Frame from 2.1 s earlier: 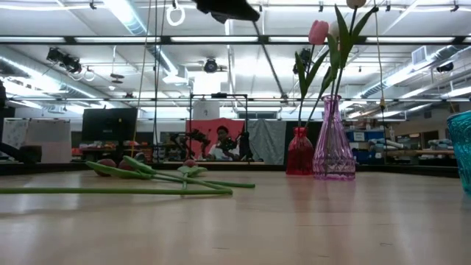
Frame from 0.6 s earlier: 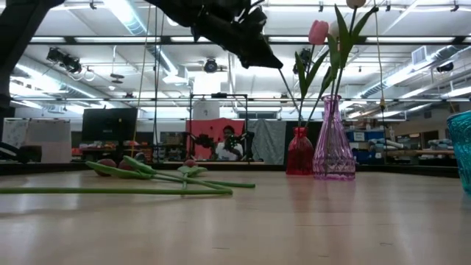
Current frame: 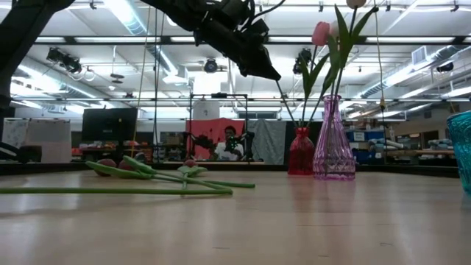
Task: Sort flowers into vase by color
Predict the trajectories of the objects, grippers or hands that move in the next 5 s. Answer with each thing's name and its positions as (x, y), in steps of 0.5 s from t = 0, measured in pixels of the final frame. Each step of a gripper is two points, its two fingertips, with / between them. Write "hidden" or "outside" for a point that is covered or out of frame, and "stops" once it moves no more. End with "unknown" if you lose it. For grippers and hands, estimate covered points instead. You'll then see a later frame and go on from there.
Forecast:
pink tulip: (275, 77) (282, 75) (284, 86) (285, 97) (287, 103) (290, 102) (289, 103) (287, 104) stops
robot's left gripper: (281, 79)/(281, 78) (286, 73)/(286, 73) (300, 93)/(300, 93) (294, 103)/(295, 101) (275, 101)/(268, 100) (280, 72)/(272, 67) (276, 60)/(271, 57) (295, 44)/(293, 44) (285, 12)/(283, 12) (240, 43)/(240, 43) (175, 91)/(174, 90)

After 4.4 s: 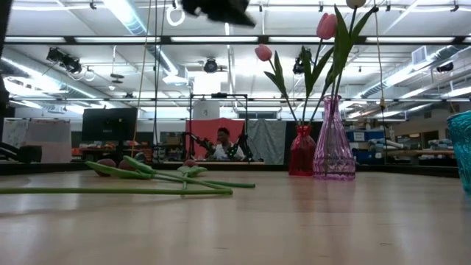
dark pink tulip: (188, 174) (188, 174) (188, 174) (190, 175) (195, 175) (200, 175) (202, 175) (202, 174) (200, 175) (204, 176) (206, 175)
dark pink tulip: (151, 174) (151, 174) (151, 174) (152, 174) (155, 174) stops
robot's left gripper: (254, 26)/(254, 26) (188, 83)/(188, 83) (181, 112)/(181, 111) (176, 166)/(183, 166) (185, 179)/(194, 179) (189, 176)/(199, 174) (198, 171)/(212, 165) (194, 179)/(208, 174) (194, 182)/(208, 173) (199, 185)/(211, 179) (210, 181)/(211, 181)
robot's right gripper: outside outside outside outside/(315, 2) (304, 8)/(309, 13) (305, 6)/(311, 11) (304, 4)/(309, 10) stops

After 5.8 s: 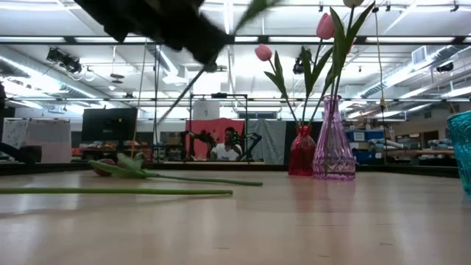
dark pink tulip: (227, 41) (275, 4) (352, 2) (433, 4) (452, 6) hidden hidden hidden hidden hidden hidden
robot's left gripper: (232, 40)/(232, 40) outside outside outside outside outside outside outside outside outside (359, 63)/(362, 60)

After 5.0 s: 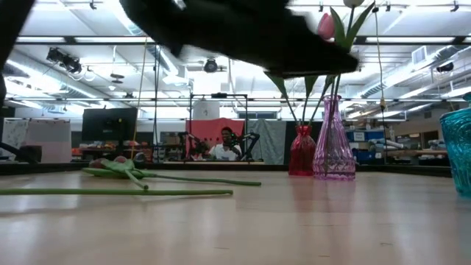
white tulip: (66, 189) (66, 189) (66, 189) (68, 193) (117, 155) (190, 127) (240, 158) (263, 188) stops
robot's left gripper: (359, 63)/(362, 60) (68, 135)/(50, 129) (23, 156)/outside outside (56, 148)/(55, 149) (169, 109)/(168, 109) (226, 87)/(209, 102) (195, 117)/(184, 122) (215, 151)/(223, 143) (222, 170)/(236, 161) (238, 154)/(255, 149)

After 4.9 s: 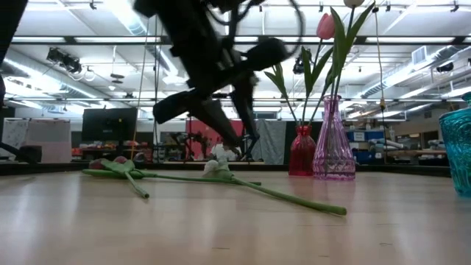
white tulip: (263, 188) (263, 188) (263, 188) (271, 160) (278, 131) (309, 88) (378, 26) (379, 8) (359, 2) (329, 2) (315, 4)
robot's left gripper: (238, 147)/(254, 141) (229, 172)/(248, 169) (220, 182)/(238, 180) (230, 186)/(242, 185) (245, 160)/(246, 160) (326, 95)/(326, 95) outside outside outside outside outside

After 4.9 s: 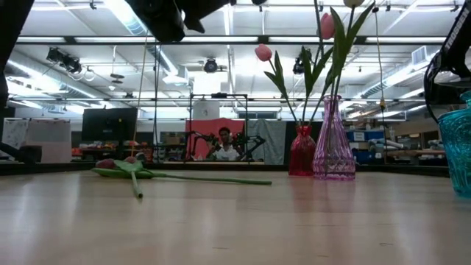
dark pink tulip: (127, 174) (127, 174) (127, 174) (127, 174) (127, 174) (127, 174) (127, 174) (127, 174) (127, 175) (126, 176) (110, 175)
dark pink tulip: (175, 174) (175, 174) (175, 174) (175, 174) (175, 174) (175, 174) (175, 174) (175, 174) (177, 175) (180, 175) (192, 176)
white tulip: (316, 3) (313, 7) (314, 18) (321, 47) (323, 77) stops
robot's left gripper: outside outside outside (320, 2)/(320, 2) (325, 41)/(334, 37) (309, 49)/(318, 44) (247, 108)/(260, 98) (166, 144)/(181, 137) (113, 140)/(131, 138) (122, 182)/(146, 178) (139, 178)/(142, 178)

